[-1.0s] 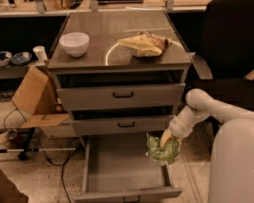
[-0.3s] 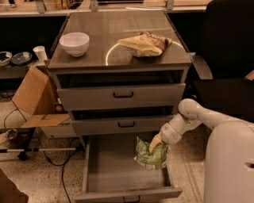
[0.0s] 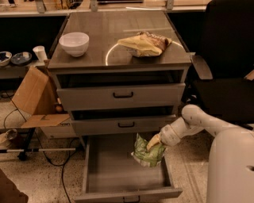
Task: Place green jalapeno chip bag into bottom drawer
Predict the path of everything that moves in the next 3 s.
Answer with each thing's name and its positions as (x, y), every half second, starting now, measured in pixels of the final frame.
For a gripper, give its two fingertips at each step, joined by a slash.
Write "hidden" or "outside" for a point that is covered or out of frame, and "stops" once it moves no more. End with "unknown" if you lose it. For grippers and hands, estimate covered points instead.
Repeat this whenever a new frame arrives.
green jalapeno chip bag: (148, 151) (140, 149) (135, 149) (134, 152) (133, 155) (130, 160) (124, 167)
robot gripper: (147, 149)/(150, 150) (139, 146)/(141, 148) (134, 146)/(137, 148) (133, 149)/(135, 151) (132, 152)/(134, 154) (130, 151)/(136, 159) (127, 143)/(144, 169)

